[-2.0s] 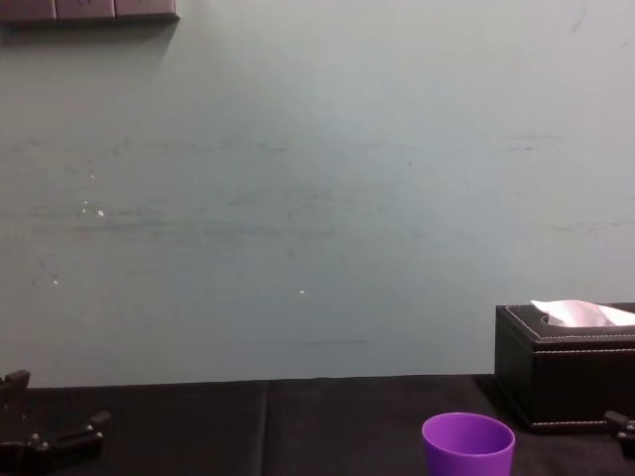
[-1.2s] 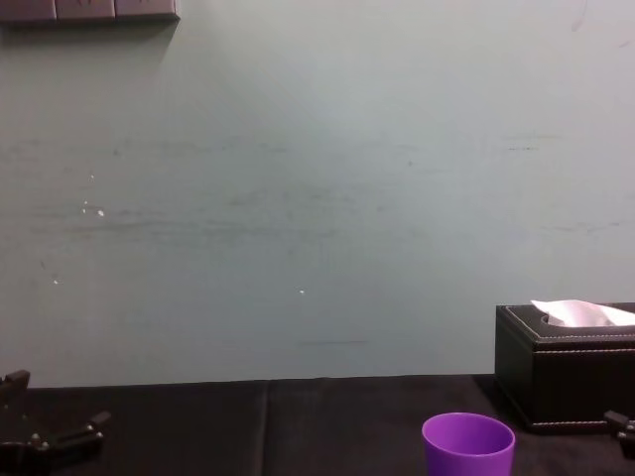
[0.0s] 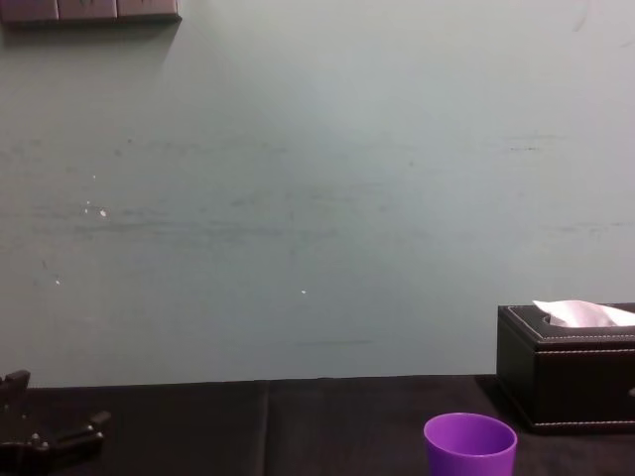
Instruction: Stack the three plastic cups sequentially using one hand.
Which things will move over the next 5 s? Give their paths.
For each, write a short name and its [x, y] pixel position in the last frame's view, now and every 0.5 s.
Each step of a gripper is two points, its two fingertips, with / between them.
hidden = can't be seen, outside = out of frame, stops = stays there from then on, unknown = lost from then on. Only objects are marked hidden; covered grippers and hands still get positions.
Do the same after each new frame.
lime green plastic cup: hidden hidden hidden hidden hidden hidden hidden hidden hidden [633, 474] [627, 439]

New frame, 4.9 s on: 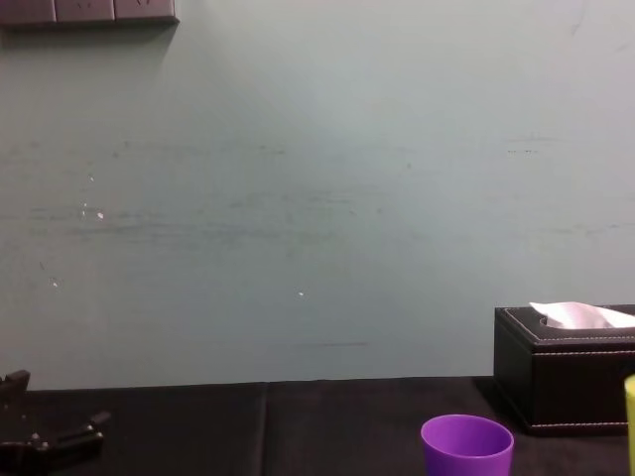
lime green plastic cup: [633, 455] [593, 375] [503, 361] [481, 367] [470, 384] [470, 403] [469, 429] [468, 458] stops
right gripper: outside [556, 378]/[597, 355] [462, 363]/[506, 342] [441, 369]/[483, 348] [431, 388]/[472, 364] [432, 405]/[475, 377] [428, 406]/[480, 366] [427, 409]/[481, 363] outside outside outside

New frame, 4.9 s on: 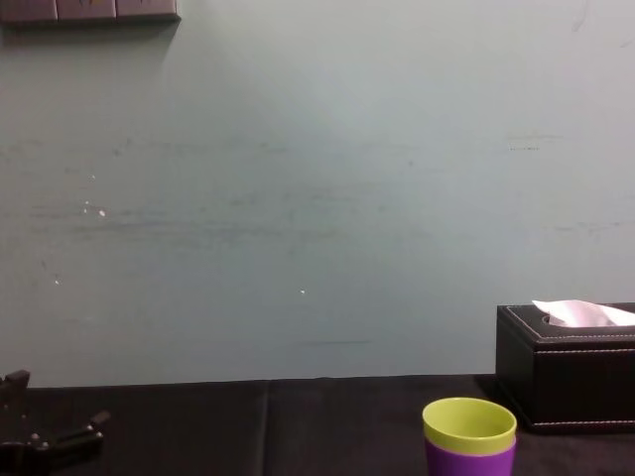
blue plastic cup: hidden hidden hidden hidden hidden hidden [468, 474] [494, 411] [510, 350] [484, 346] [470, 341]
right gripper: outside outside outside outside outside outside [449, 474]/[488, 474] [474, 413]/[507, 394] [489, 353]/[519, 320] [462, 349]/[490, 318] [450, 342]/[478, 314]

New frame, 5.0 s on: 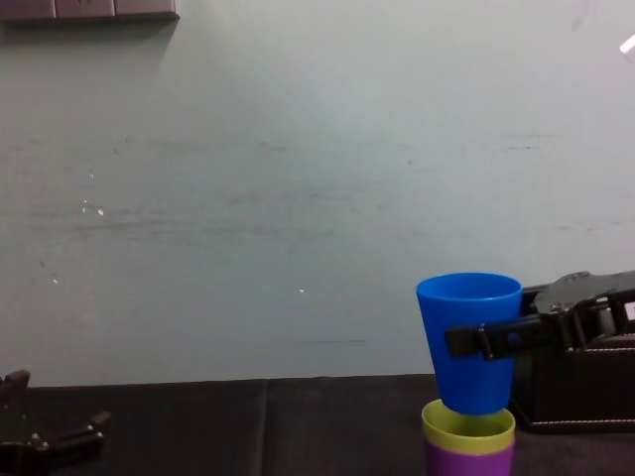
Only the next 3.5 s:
blue plastic cup: [470, 341] [472, 361] [472, 373] [471, 402] [468, 445] stops
right gripper: [450, 342]/[478, 314] [451, 361]/[479, 333] [451, 374]/[480, 345] [451, 377]/[481, 344] [473, 373]/[508, 335] [534, 362]/[570, 321] outside outside

